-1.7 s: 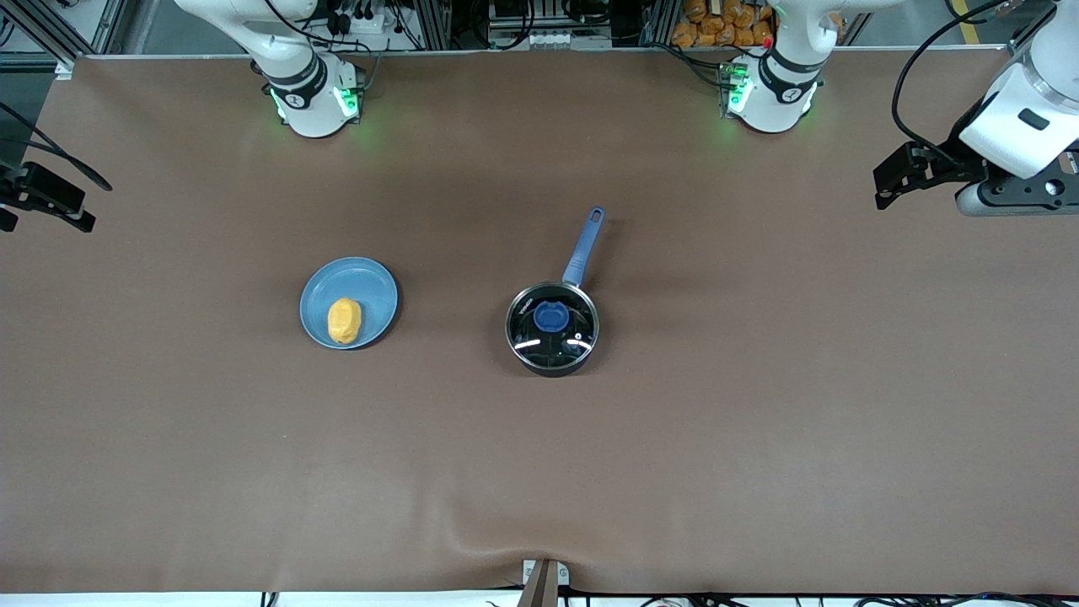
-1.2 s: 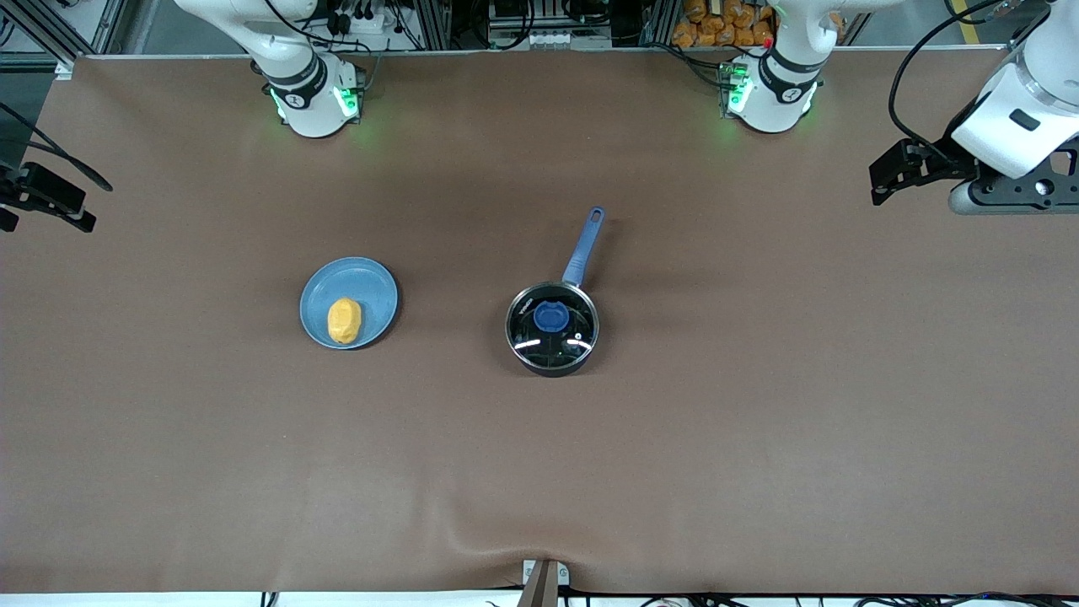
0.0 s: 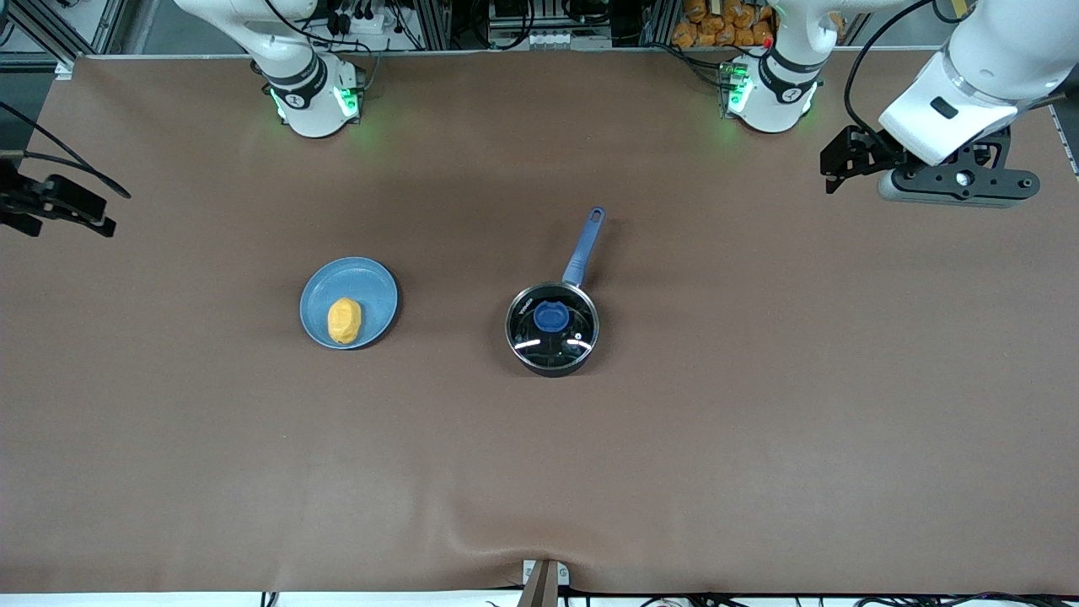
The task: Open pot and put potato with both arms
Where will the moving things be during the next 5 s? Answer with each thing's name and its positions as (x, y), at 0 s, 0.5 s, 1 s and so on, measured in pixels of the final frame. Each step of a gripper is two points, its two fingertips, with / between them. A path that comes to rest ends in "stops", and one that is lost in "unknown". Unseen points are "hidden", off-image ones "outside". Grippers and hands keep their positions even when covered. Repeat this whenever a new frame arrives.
robot's left gripper: (830, 189)/(903, 194) (824, 195)/(896, 201) (776, 213)/(843, 223) (692, 239)/(754, 242) (589, 270)/(644, 260) (539, 297)/(587, 280) (525, 306)/(574, 297) (523, 319)/(571, 316) stops
robot's right gripper: (46, 231)/(114, 232) (138, 266)/(199, 266) (224, 300)/(278, 299) (264, 326)/(315, 323) (291, 335)/(338, 331) (300, 326)/(344, 323) (314, 321)/(356, 319) (321, 323)/(363, 321) (323, 323)/(364, 321) (333, 325)/(359, 323) (331, 325)/(356, 324)

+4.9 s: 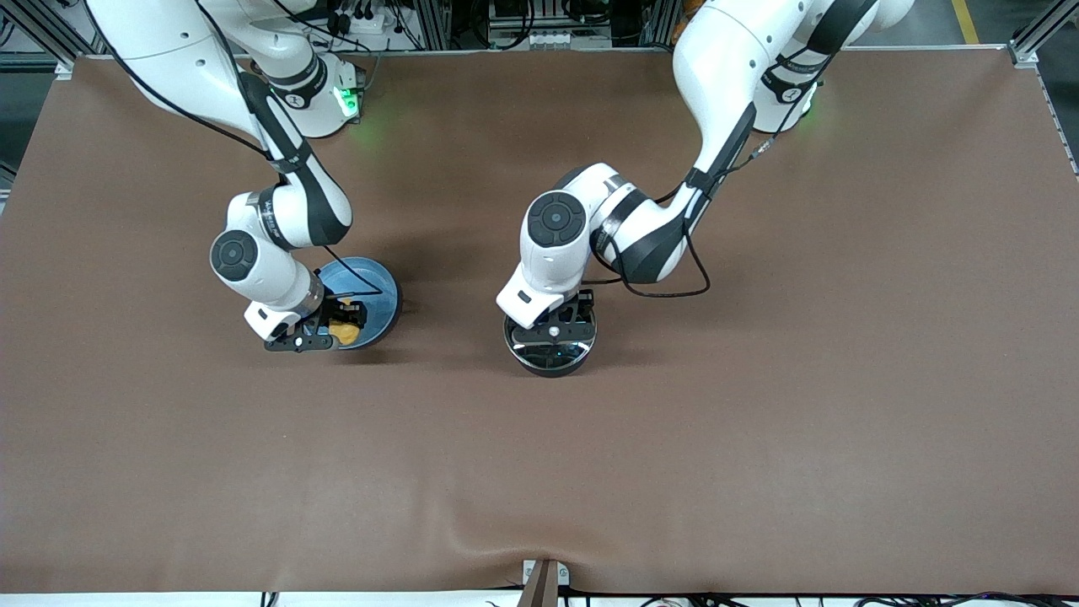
yellow potato: (344, 320) (326, 314) (296, 300) (309, 302) (397, 305) (490, 316) (531, 329) (534, 335) (538, 341) stops
glass lid with blue knob: (550, 325) (557, 321) (610, 309) (736, 319) (800, 336) (818, 352) stops
robot's left gripper: (531, 319)/(565, 317) (532, 313)/(566, 312) (588, 299)/(628, 293) (728, 314)/(770, 309) (803, 340)/(840, 332) (809, 349)/(843, 342) (822, 353)/(853, 348) (814, 354)/(852, 349) (836, 362)/(885, 357) (900, 334)/(963, 332) (927, 290)/(996, 288)
robot's right gripper: (333, 325)/(358, 324) (315, 314)/(342, 312) (284, 299)/(314, 296) (298, 302)/(329, 299) (379, 305)/(411, 304) (486, 312)/(517, 314) (519, 332)/(549, 334) (528, 339)/(556, 339) (529, 343)/(559, 344) (524, 342)/(567, 344) (517, 330)/(564, 333)

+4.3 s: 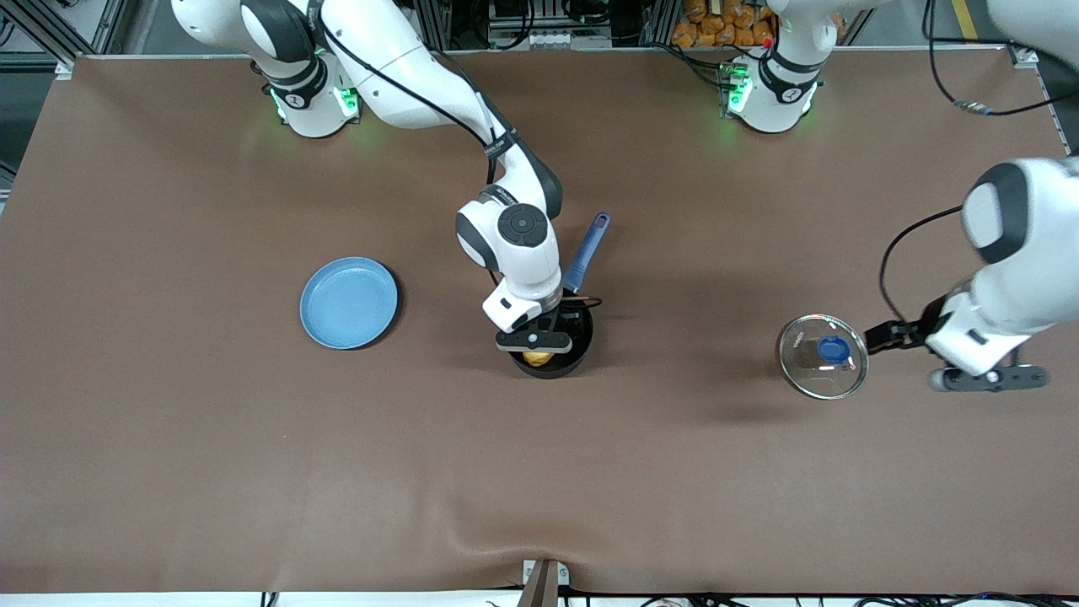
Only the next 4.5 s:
robot's left gripper: (871, 350)/(927, 348) (917, 309)/(983, 307) (932, 272)/(1003, 269) (936, 239)/(1008, 236) (935, 217)/(1008, 215) (930, 216)/(1003, 214) (919, 215)/(992, 214) (921, 215)/(994, 214) (924, 218)/(997, 218) (930, 219)/(1003, 218)
robot's right gripper: (524, 341)/(567, 343) (524, 339)/(568, 341) (491, 315)/(542, 321) (392, 278)/(450, 288) (203, 260)/(266, 264) (46, 260)/(115, 255) (32, 254)/(99, 249) (36, 254)/(103, 248) stops

